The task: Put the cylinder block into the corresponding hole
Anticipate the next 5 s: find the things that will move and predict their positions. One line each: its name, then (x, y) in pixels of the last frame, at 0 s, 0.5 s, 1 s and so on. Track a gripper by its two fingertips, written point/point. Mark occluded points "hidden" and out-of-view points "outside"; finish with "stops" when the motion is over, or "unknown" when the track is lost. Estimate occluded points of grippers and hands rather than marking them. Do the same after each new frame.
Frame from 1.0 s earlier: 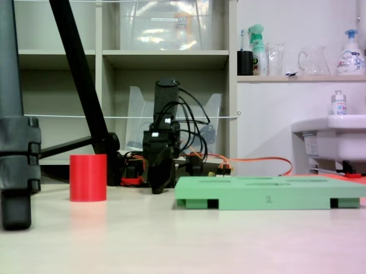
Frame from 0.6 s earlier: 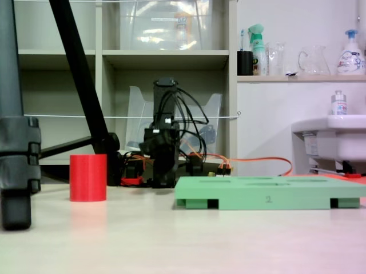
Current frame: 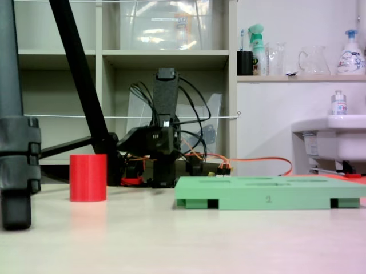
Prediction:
red cylinder block: (88, 178) (88, 178) (88, 178) (110, 159) (149, 149) (214, 154) (259, 157) (255, 161) (253, 173) stops
gripper: (122, 158)/(155, 157) (92, 173)/(124, 173) (69, 166)/(101, 166) (71, 172)/(100, 171) (139, 124)/(173, 124) (245, 146)/(266, 144) (261, 151)/(278, 148) (253, 157)/(269, 154) (251, 169)/(269, 165) (243, 168)/(264, 168) (206, 129)/(226, 144)

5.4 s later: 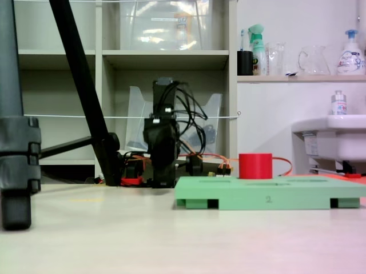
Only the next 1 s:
gripper: (159, 150)/(164, 171) (156, 175)/(158, 192) (155, 181)/(157, 197)

